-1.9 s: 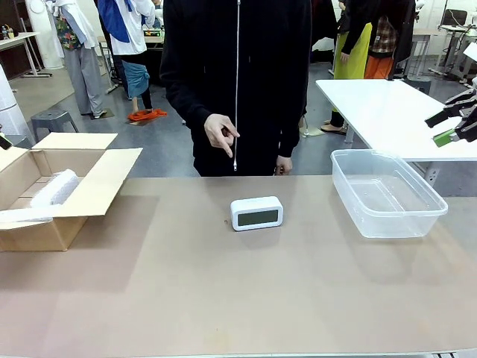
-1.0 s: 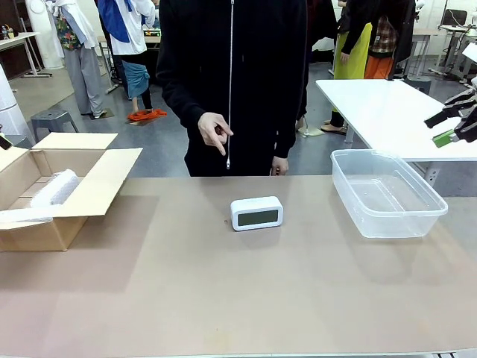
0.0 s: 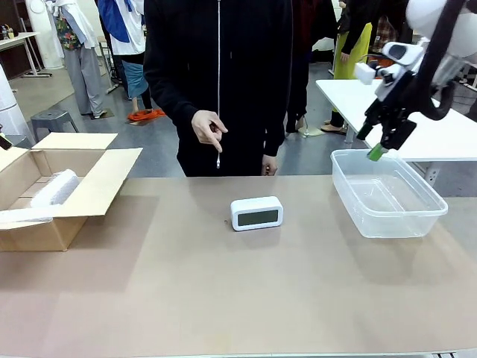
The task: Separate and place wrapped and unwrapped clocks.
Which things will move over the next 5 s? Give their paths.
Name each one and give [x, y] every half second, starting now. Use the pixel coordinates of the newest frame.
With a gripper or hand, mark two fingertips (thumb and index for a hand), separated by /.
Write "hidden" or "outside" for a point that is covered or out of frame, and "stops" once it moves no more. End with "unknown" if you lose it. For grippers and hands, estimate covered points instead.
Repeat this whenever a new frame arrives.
robot's right gripper: [362, 139]/[373, 158] [314, 155]/[326, 175] [281, 158]/[290, 180] [272, 178]/[280, 199] [271, 185]/[279, 205] [261, 184]/[269, 203] [261, 184]/[270, 204] [261, 184]/[269, 204] [263, 180]/[271, 200] [254, 188]/[262, 207] [252, 201]/[260, 219]

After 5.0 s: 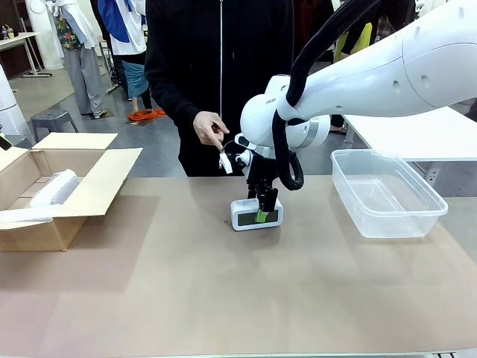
white digital clock: [256, 213] [256, 213] [258, 216] [259, 219] [262, 208] [265, 195] [267, 189] stops
hand on the left: [228, 132]/[223, 152] [228, 132]/[224, 152] [228, 132]/[224, 152] [227, 132]/[223, 152] [226, 128]/[224, 143] [214, 119]/[209, 126] [193, 145]/[187, 148] [183, 170]/[178, 174] stops
robot's right gripper: [252, 201]/[260, 219] [250, 211]/[258, 227] [251, 217]/[255, 224] [253, 221]/[254, 222] [254, 213]/[256, 219] [259, 194]/[259, 196] [260, 191]/[260, 195] stops

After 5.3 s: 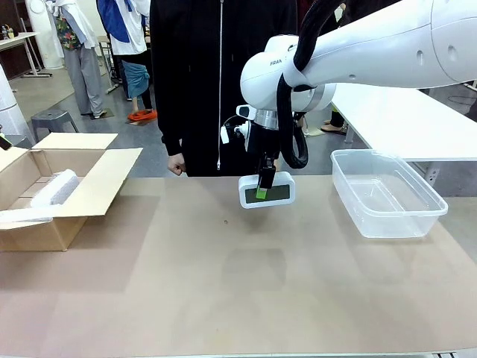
white digital clock: [267, 189] [266, 180] [287, 145] [317, 132] [346, 134] [376, 139] [371, 166] [374, 181] [370, 181] [361, 189] [361, 189]
robot's right gripper: [260, 189]/[261, 197] [260, 179]/[260, 188] [283, 141]/[274, 148] [316, 126]/[305, 131] [346, 132]/[334, 136] [376, 137]/[362, 139] [373, 164]/[359, 164] [375, 180]/[361, 180] [377, 178]/[357, 179] [381, 175]/[355, 176] [382, 164]/[356, 166]

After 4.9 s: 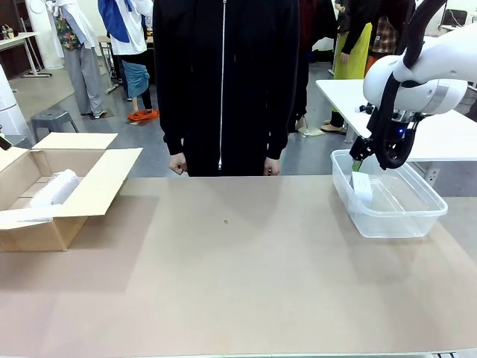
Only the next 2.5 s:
robot's right gripper: [382, 168]/[356, 169] [389, 149]/[360, 153] [396, 134]/[364, 142] stops

